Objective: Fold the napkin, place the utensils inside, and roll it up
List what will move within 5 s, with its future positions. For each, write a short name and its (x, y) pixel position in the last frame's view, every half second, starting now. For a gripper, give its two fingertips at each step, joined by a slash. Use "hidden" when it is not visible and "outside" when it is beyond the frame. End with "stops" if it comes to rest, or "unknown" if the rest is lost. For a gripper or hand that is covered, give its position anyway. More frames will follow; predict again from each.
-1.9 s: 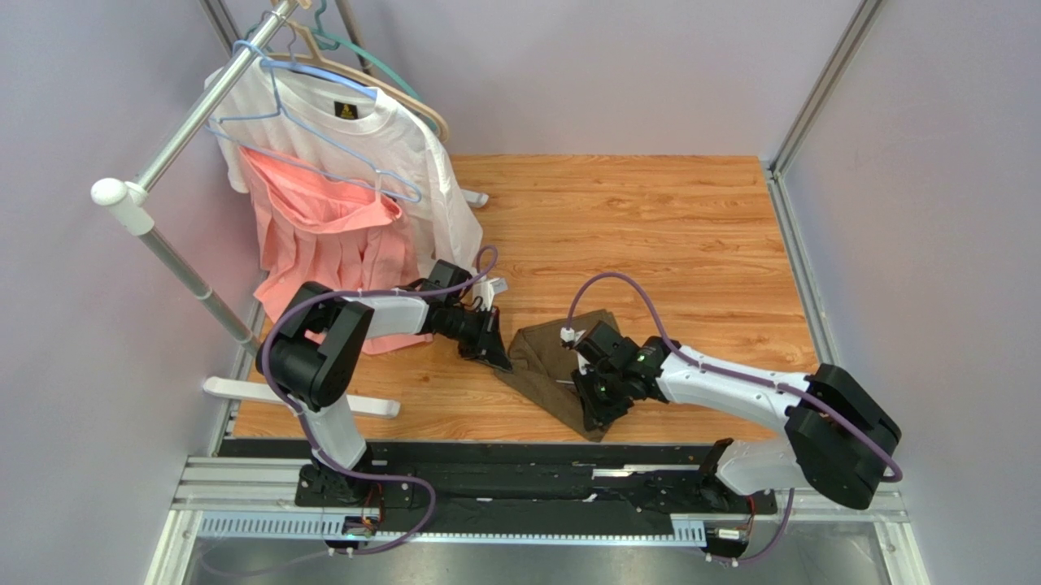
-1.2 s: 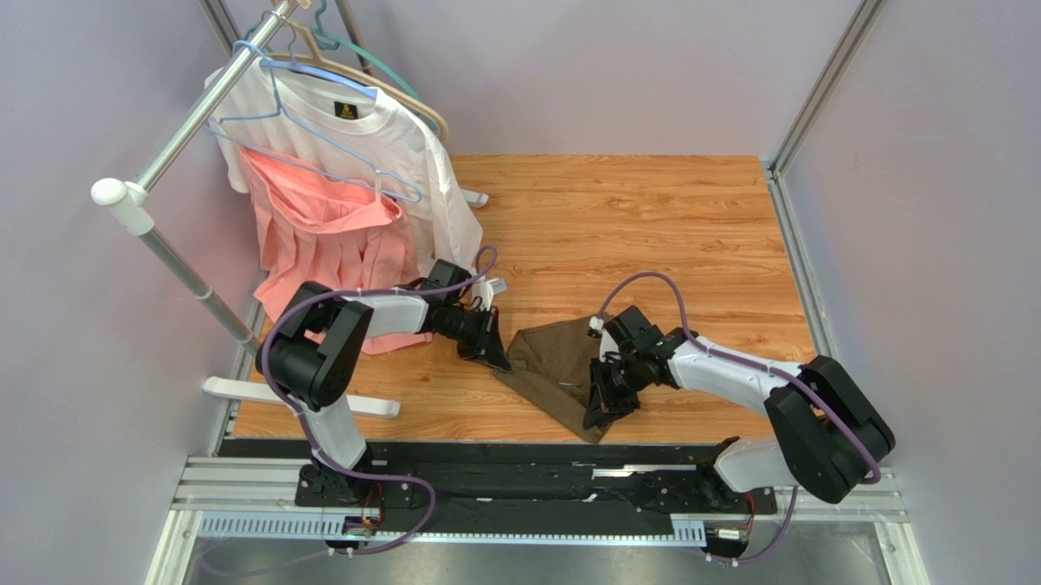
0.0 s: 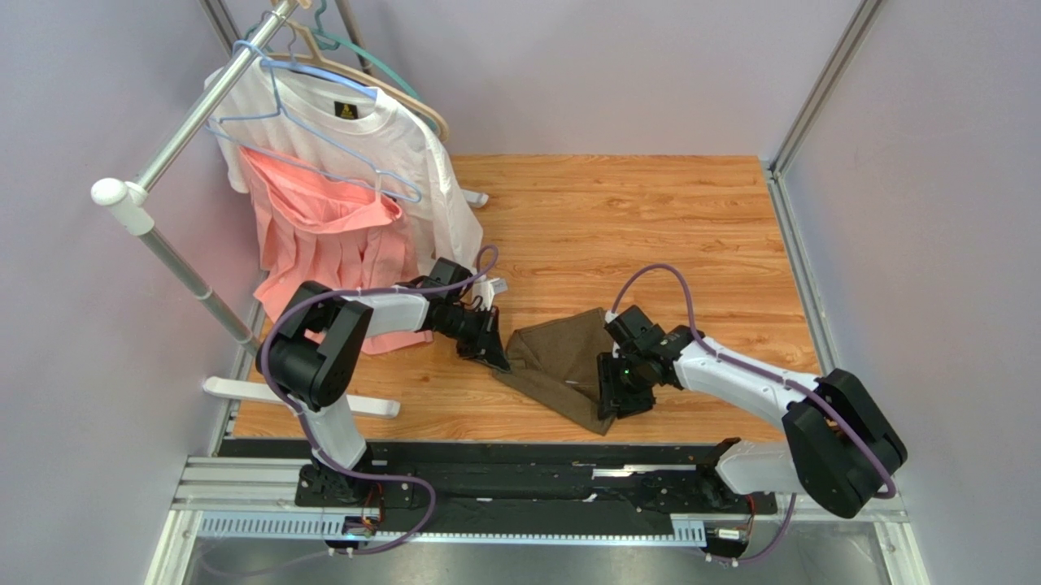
brown cloth napkin: (569, 364) (572, 363) (573, 362) (573, 362) (573, 362) (573, 362) (574, 368) (576, 380) stops
robot's left gripper: (507, 369)/(507, 369) (507, 364)/(507, 364) (508, 363)/(508, 363) (508, 364)/(508, 364) (507, 364)/(507, 364) (507, 364)/(507, 364) (488, 350)/(507, 349) (469, 355)/(491, 355) (489, 345)/(507, 349) (501, 364)/(517, 367) (515, 368)/(518, 368)
robot's right gripper: (601, 416)/(617, 415) (575, 380)/(604, 371) (520, 406)/(542, 380) (525, 418)/(539, 393) (530, 403)/(542, 385) (535, 395)/(537, 392) (536, 394)/(536, 394) (533, 405)/(533, 405) (539, 403)/(539, 403) (540, 394)/(541, 394) (541, 393)/(541, 393)

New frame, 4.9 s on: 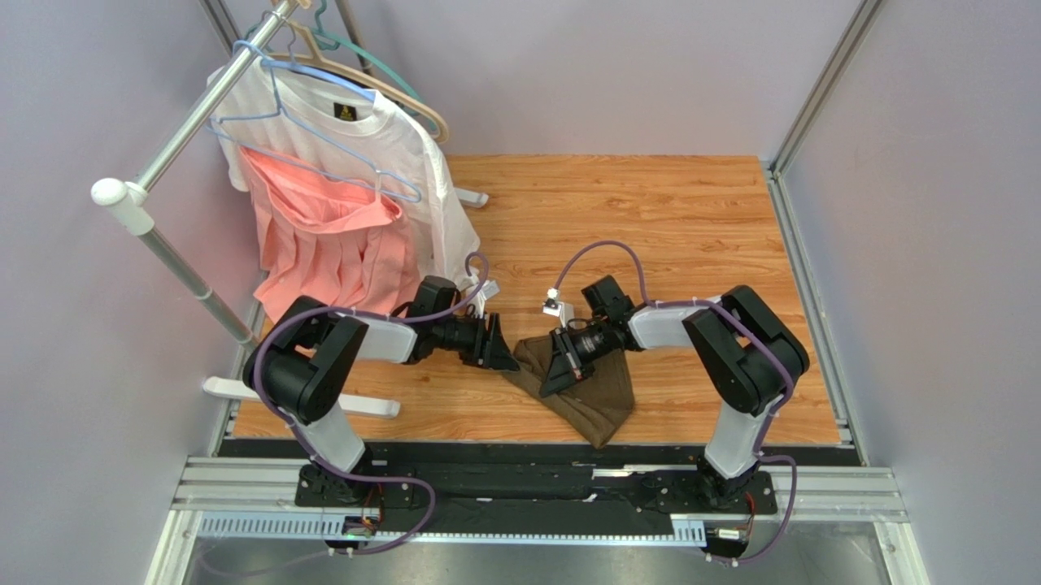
robot's left gripper: (511, 367)/(520, 368) (517, 367)/(517, 367) (513, 360)/(513, 360) (503, 353)/(503, 353) (499, 356)/(499, 356) (483, 351)/(501, 353) (481, 352)/(500, 355) (489, 354)/(508, 353) (499, 358)/(512, 355) (507, 359)/(507, 359) (507, 351)/(507, 351)
robot's right gripper: (541, 392)/(541, 392) (542, 392)/(544, 392) (550, 352)/(569, 342) (539, 411)/(557, 389) (548, 405)/(554, 397) (542, 403)/(544, 401) (547, 402)/(548, 401) (551, 399)/(552, 399) (551, 399)/(552, 399) (551, 399)/(552, 399) (537, 373)/(552, 362)

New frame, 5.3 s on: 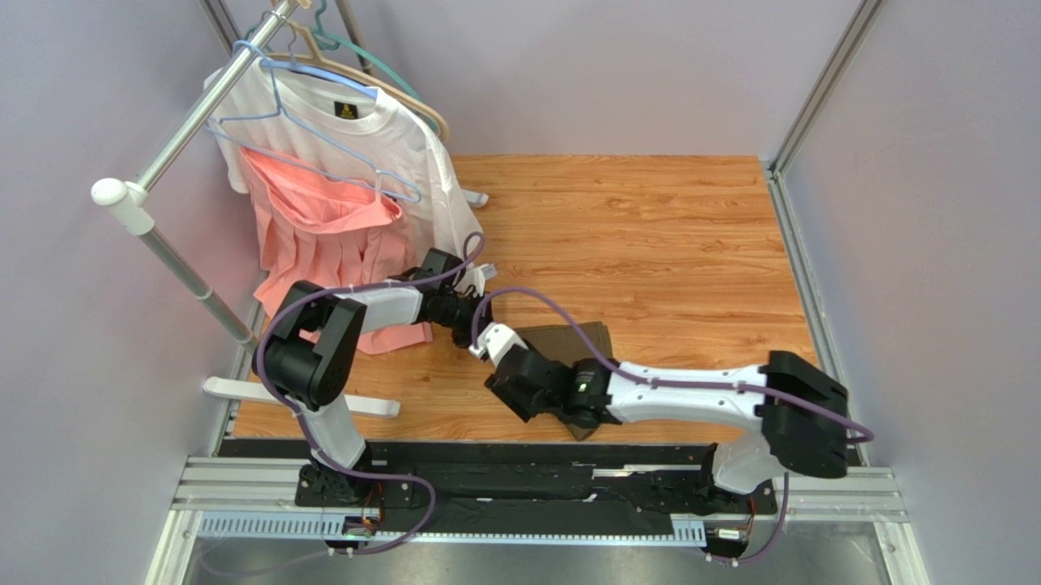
brown cloth napkin: (568, 369) (568, 369) (568, 369) (564, 374) (558, 384) (558, 385) (560, 387) (558, 387) (558, 389) stops
robot's left gripper: (505, 354)/(505, 354) (503, 357)/(503, 357) (503, 357)/(503, 357) (478, 341)/(499, 341) (480, 348)/(499, 350) (489, 355)/(504, 355) (504, 357)/(504, 357) stops
robot's right gripper: (515, 396)/(532, 376) (531, 397)/(545, 377) (542, 388)/(547, 382) (534, 391)/(535, 390) (531, 397)/(533, 396) (532, 396)/(534, 395) (532, 396)/(534, 395) (548, 390)/(570, 380) (556, 422)/(583, 407) (561, 443)/(584, 429) (562, 440)/(563, 440)

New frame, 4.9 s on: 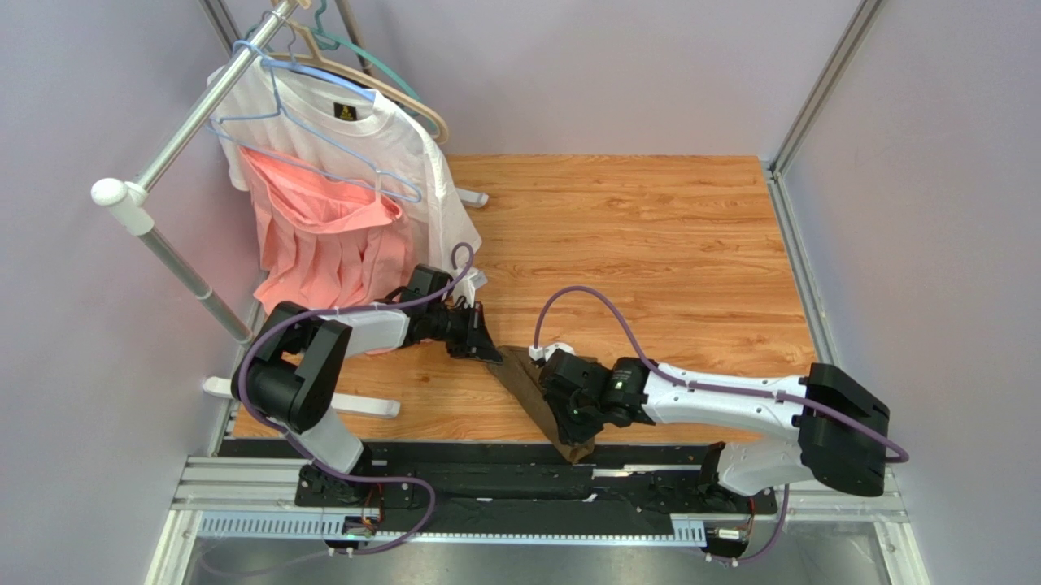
robot's left gripper: (501, 361)/(501, 361) (501, 363)/(501, 363) (502, 364)/(502, 364) (502, 364)/(502, 364) (502, 364)/(502, 364) (502, 364)/(502, 364) (498, 363)/(498, 363) (484, 349)/(500, 349) (488, 339)/(505, 341) (508, 339)/(523, 344) (507, 340)/(524, 345)
robot's right gripper: (565, 438)/(567, 437) (557, 452)/(559, 451) (530, 446)/(561, 427) (528, 461)/(552, 434) (539, 462)/(559, 439) (550, 458)/(560, 446) (556, 452)/(557, 452) (554, 451)/(554, 451) (555, 442)/(555, 442) (563, 431)/(563, 431) (569, 426)/(569, 426)

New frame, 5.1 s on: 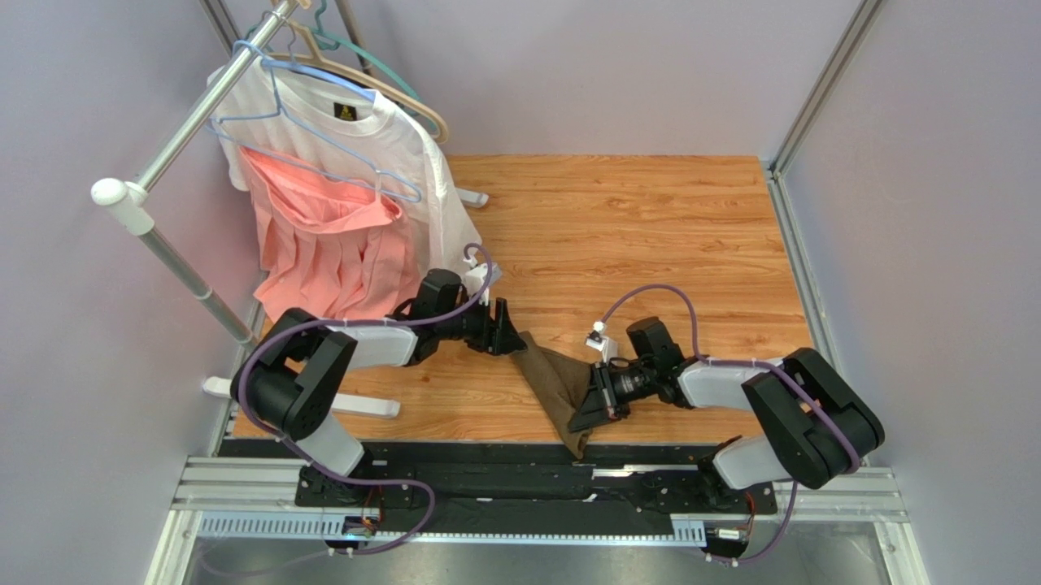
robot's left gripper: (511, 339)/(526, 345) (528, 343)/(528, 343) (532, 341)/(532, 341) (530, 345)/(530, 345) (530, 345)/(530, 345) (531, 346)/(531, 346) (501, 334)/(521, 334) (482, 318)/(505, 319) (483, 325)/(505, 326) stops
robot's right gripper: (569, 426)/(569, 426) (569, 426)/(576, 428) (577, 391)/(603, 391) (539, 394)/(571, 378) (539, 406)/(561, 391) (550, 401)/(556, 397) (553, 400)/(555, 399) (551, 396)/(552, 396) (561, 389)/(562, 389) (571, 383)/(572, 383) (574, 380)/(586, 379)

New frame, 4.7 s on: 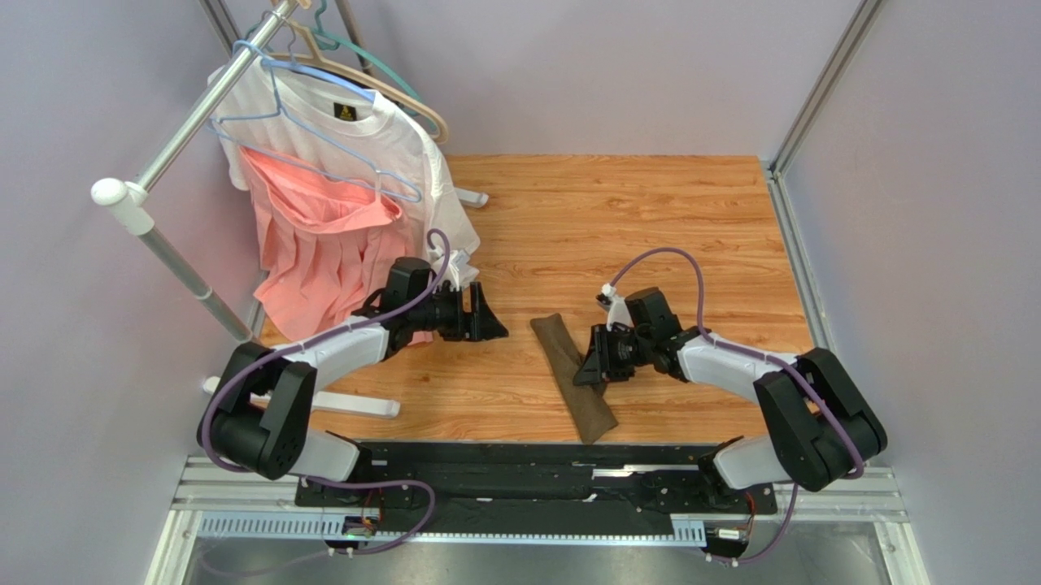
robot's right gripper: (575, 380)/(580, 380) (579, 375)/(598, 374) (551, 364)/(576, 353) (545, 382)/(567, 370) (551, 386)/(571, 374) (564, 374)/(565, 374) (555, 374)/(556, 374) (554, 375)/(554, 375) (562, 366)/(562, 366) (574, 361)/(574, 361) (579, 363)/(592, 364)

